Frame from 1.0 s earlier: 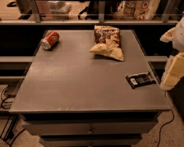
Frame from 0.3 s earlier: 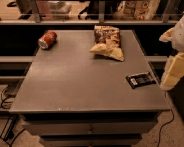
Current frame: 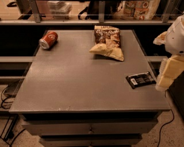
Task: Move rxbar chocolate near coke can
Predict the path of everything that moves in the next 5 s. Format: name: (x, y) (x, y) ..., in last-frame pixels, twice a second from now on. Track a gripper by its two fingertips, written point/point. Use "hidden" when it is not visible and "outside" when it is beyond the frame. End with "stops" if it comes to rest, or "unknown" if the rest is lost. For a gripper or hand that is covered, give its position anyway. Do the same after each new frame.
black rxbar chocolate bar: (141, 80) (141, 80) (141, 80) (141, 80) (141, 80) (141, 80) (141, 81) (141, 82) (141, 79) (138, 68) (130, 53)
robot gripper: (160, 89)/(154, 42) (152, 91)/(146, 48) (145, 92)/(140, 52) (141, 92)/(137, 55) (139, 93)/(136, 57) (140, 95)/(137, 60) (139, 93)/(137, 66) (138, 89)/(136, 73) (137, 83)/(137, 71) (134, 73)/(134, 60) (127, 58)/(126, 45)

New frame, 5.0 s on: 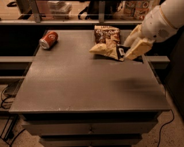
black rxbar chocolate bar: (130, 53) (123, 53) (116, 53) (104, 50) (92, 48) (81, 46) (75, 48) (70, 48) (66, 46) (63, 44) (63, 42)
robot gripper: (127, 58)/(126, 45) (120, 57)/(119, 44) (112, 56)/(113, 44) (100, 52)/(101, 42) (88, 49)/(89, 40) (77, 47)/(80, 39) (71, 49)/(74, 41) (65, 49)/(68, 42) (60, 46)/(63, 39) (57, 44)/(60, 37) (56, 42)/(60, 36)

